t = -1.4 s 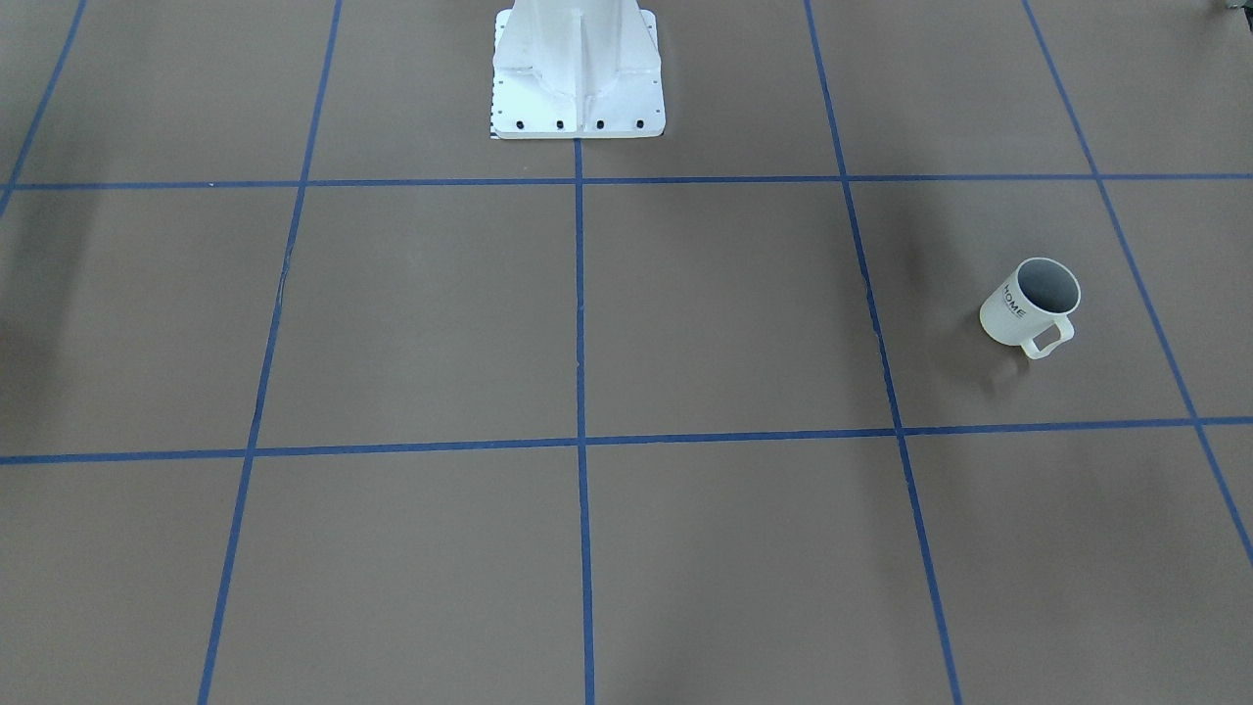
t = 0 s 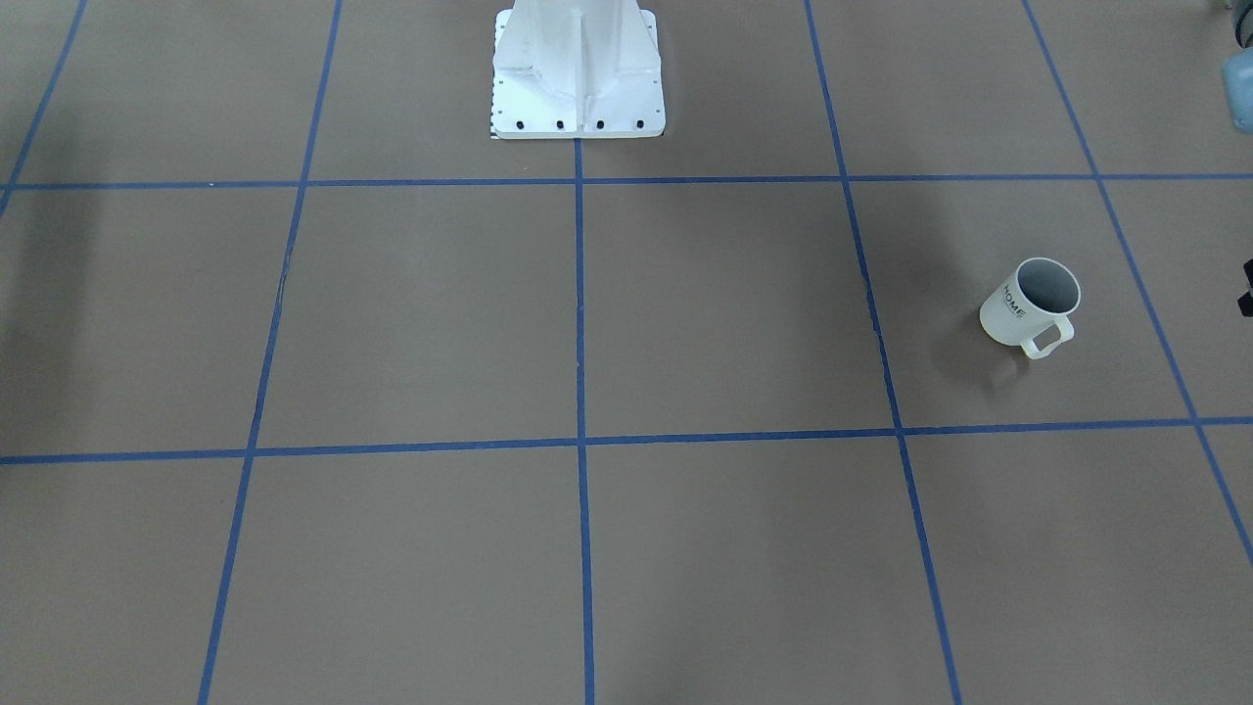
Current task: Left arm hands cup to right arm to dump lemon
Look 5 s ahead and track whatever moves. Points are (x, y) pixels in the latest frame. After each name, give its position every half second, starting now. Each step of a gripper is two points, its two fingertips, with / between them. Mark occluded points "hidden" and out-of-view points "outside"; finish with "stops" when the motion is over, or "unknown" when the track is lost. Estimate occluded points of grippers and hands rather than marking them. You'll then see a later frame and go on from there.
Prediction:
white mug: (1030, 305) (1030, 305) (1030, 305) (1030, 305) (1030, 305) (1031, 310) (1033, 321) (1031, 334) (975, 364) (896, 389) (777, 402)
robot's left gripper: outside/(1244, 310) (1218, 311)/(1148, 311) (1146, 297)/(1085, 298) (1110, 291)/(1050, 291) (1097, 293)/(1044, 294) (1070, 298)/(1050, 298) (1052, 294)/(1050, 294) (1066, 322)/(1063, 323) (1031, 345)/(1029, 346) (932, 367)/(930, 369) (807, 380)/(805, 383)
robot's right gripper: outside outside outside outside outside outside outside outside (27, 362)/outside (250, 354)/(151, 403) (447, 294)/(371, 349)

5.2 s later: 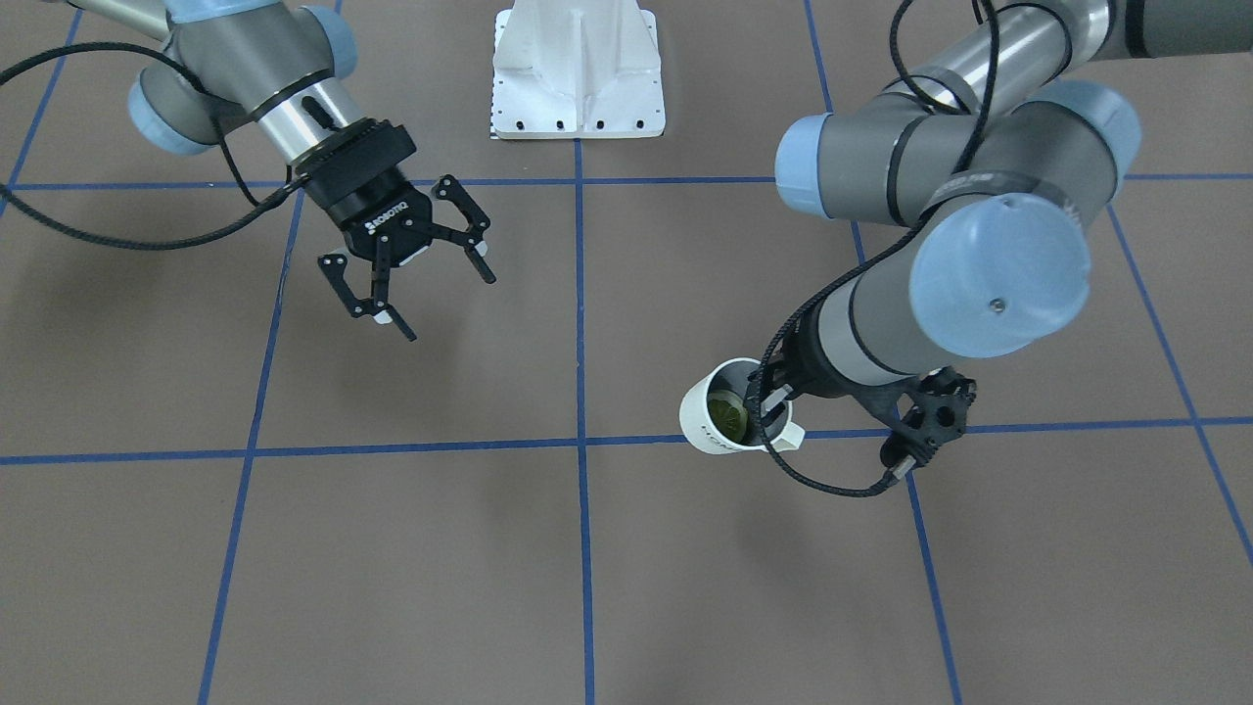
white mug: (734, 407) (677, 382) (620, 357) (568, 334) (553, 323) (537, 310) (529, 303) (522, 299) (521, 298) (519, 298) (478, 301)
yellow-green lemon: (726, 415) (669, 389) (612, 362) (560, 337) (545, 325) (528, 313) (518, 308) (510, 304) stops
robot's left gripper: (760, 378)/(758, 381) (679, 354)/(677, 356) (627, 327)/(625, 329) (601, 310)/(598, 312) (585, 300)/(583, 302) (573, 291)/(570, 293) (554, 280)/(552, 281) (553, 278)/(550, 280) (553, 276)/(550, 278) (580, 260)/(532, 281) (627, 283)/(553, 318)
robot's right gripper: (489, 283)/(416, 336) (532, 283)/(465, 332) (553, 279)/(486, 326) (558, 278)/(491, 325) (557, 279)/(490, 326) (558, 280)/(491, 326) (558, 280)/(491, 327) (557, 282)/(490, 328) (556, 284)/(492, 329) (552, 289)/(491, 330) (545, 292)/(484, 332)

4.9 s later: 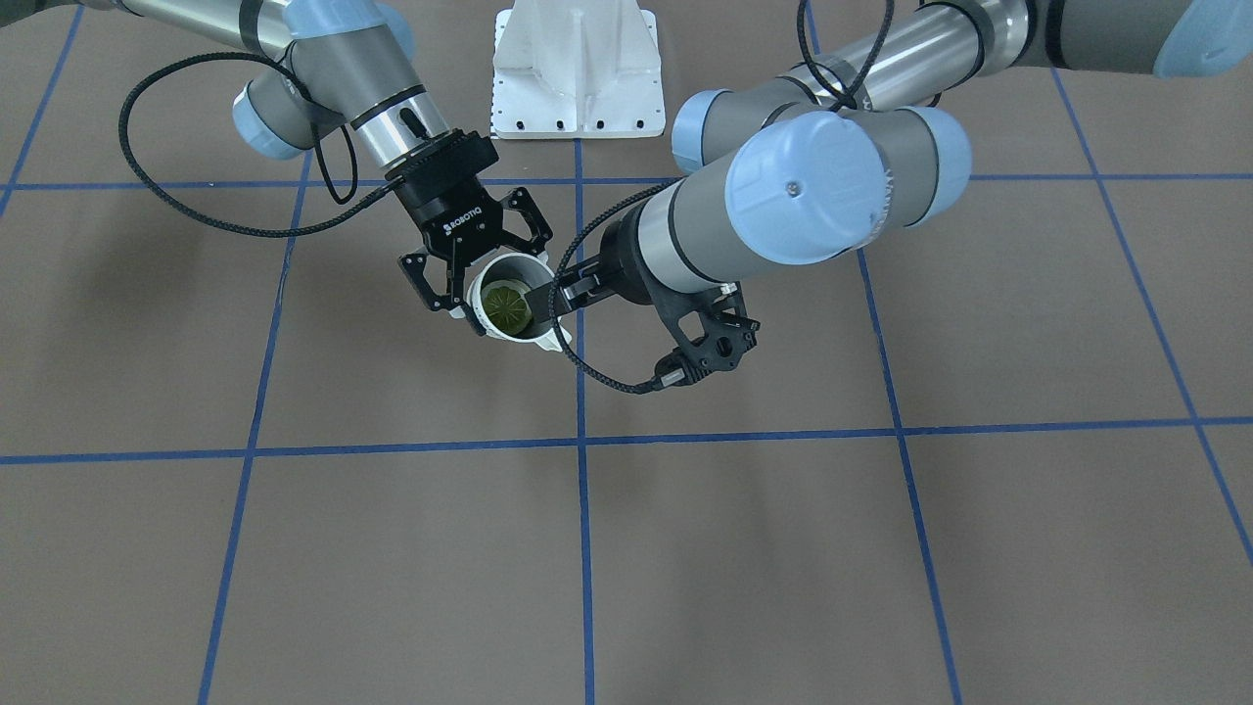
white mug: (515, 300) (343, 308) (171, 316) (20, 323) hidden hidden hidden hidden hidden hidden hidden
robot's left gripper: (615, 271)/(542, 304) (683, 361)/(614, 401) (739, 400)/(673, 437) (748, 387)/(682, 421) (742, 383)/(674, 415) (734, 375)/(664, 405) stops
robot's right gripper: (547, 290)/(487, 331) (468, 333)/(396, 369) (211, 381)/(118, 402) (35, 309)/outside outside outside outside outside outside outside outside

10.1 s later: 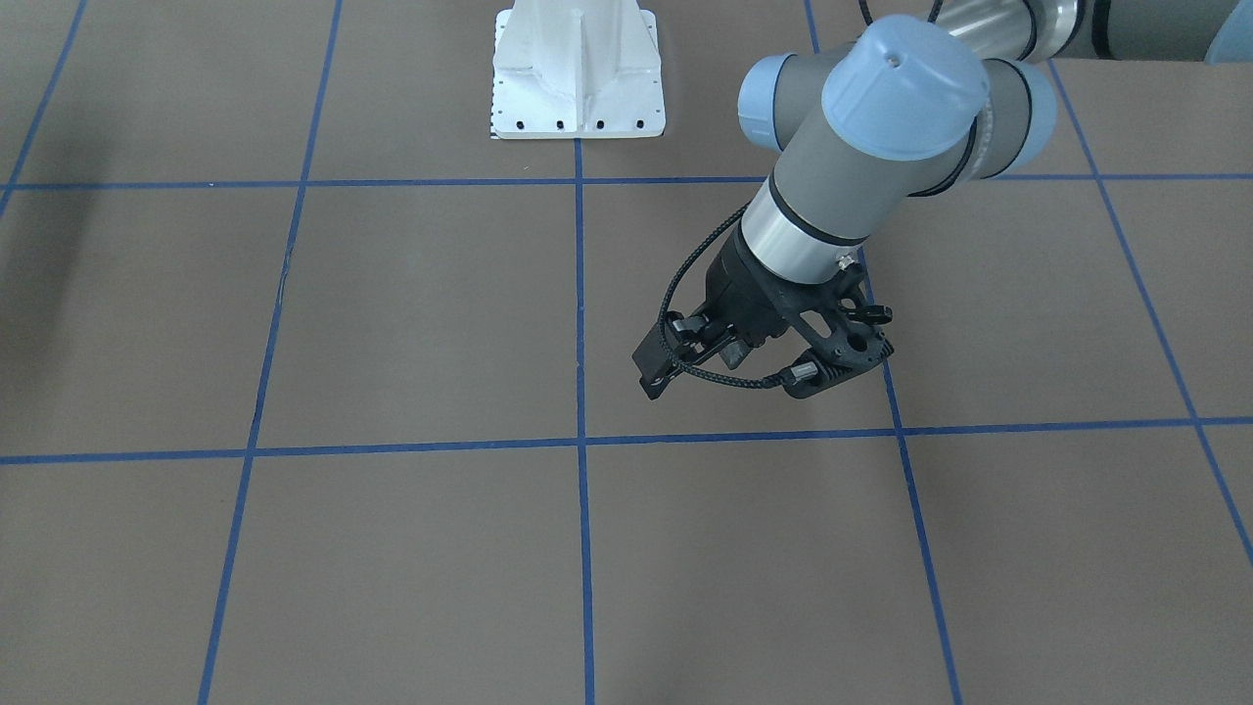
white mug: hidden hidden (18, 431) (147, 391) (279, 350) (368, 324) (394, 321) (420, 319) (433, 317) stops
robot's left gripper: (724, 365)/(651, 390) (722, 363)/(650, 388) (689, 344)/(616, 366) (644, 324)/(567, 342) (596, 314)/(517, 330) (555, 314)/(474, 326) (545, 320)/(463, 332) (549, 311)/(466, 321) (547, 308)/(465, 318) (530, 302)/(461, 310) (514, 304)/(460, 311)
robot's right gripper: outside outside (75, 441)/outside (299, 389)/(198, 391) (385, 347)/(297, 346) (409, 338)/(323, 336) (444, 329)/(361, 324) (461, 331)/(380, 325) (470, 334)/(389, 328) stops

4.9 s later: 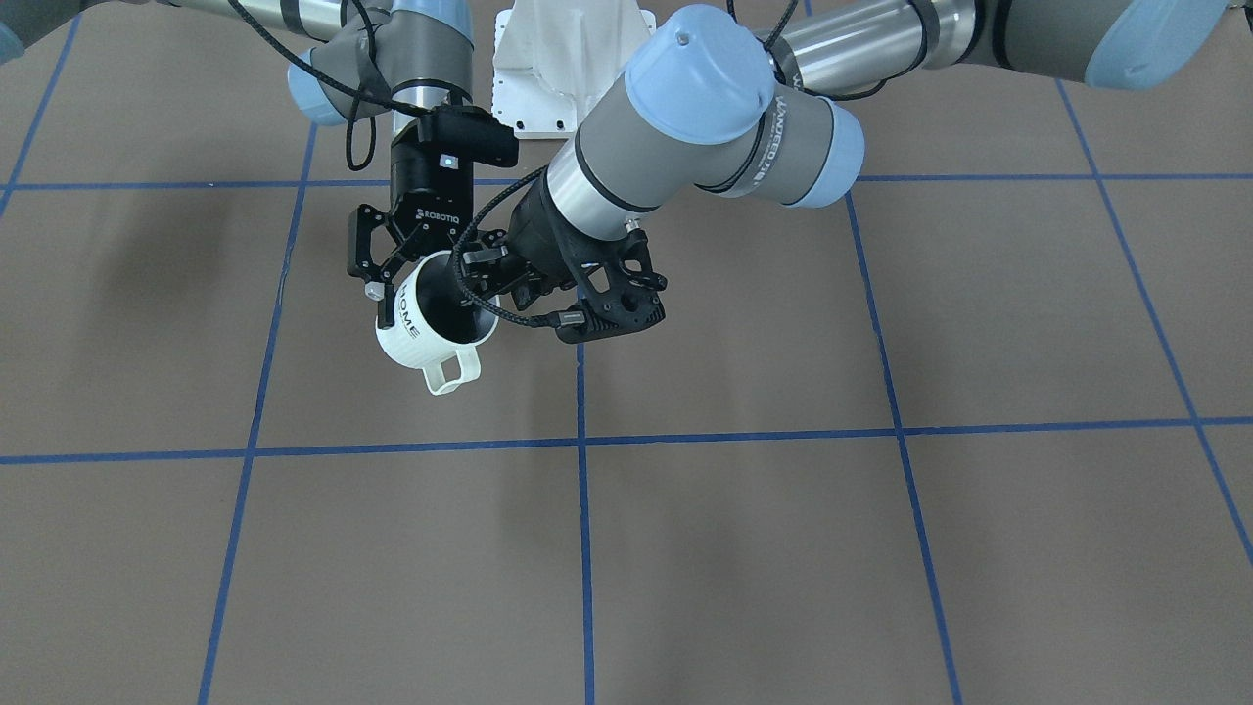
white mug: (435, 317) (435, 317) (435, 317) (435, 317) (436, 318) (455, 338) (503, 386) (604, 442) (790, 512) (966, 568) (1029, 472)
robot's left gripper: (518, 303)/(460, 310) (504, 306)/(465, 311) (497, 307)/(471, 310) (493, 306)/(471, 309) (483, 307)/(480, 308) (484, 309)/(481, 309) (514, 335)/(511, 335) (635, 438)/(632, 440) (851, 535)/(849, 537) (1009, 544)/(1006, 545) (1083, 463)/(1080, 464)
robot's right gripper: (470, 334)/(389, 329) (470, 335)/(389, 329) (470, 334)/(389, 329) (470, 335)/(389, 329) (471, 335)/(390, 329) (476, 332)/(385, 325) (476, 332)/(385, 326) (470, 344)/(375, 343) (399, 415)/(288, 434) (297, 443)/(185, 475) (215, 418)/(115, 447)

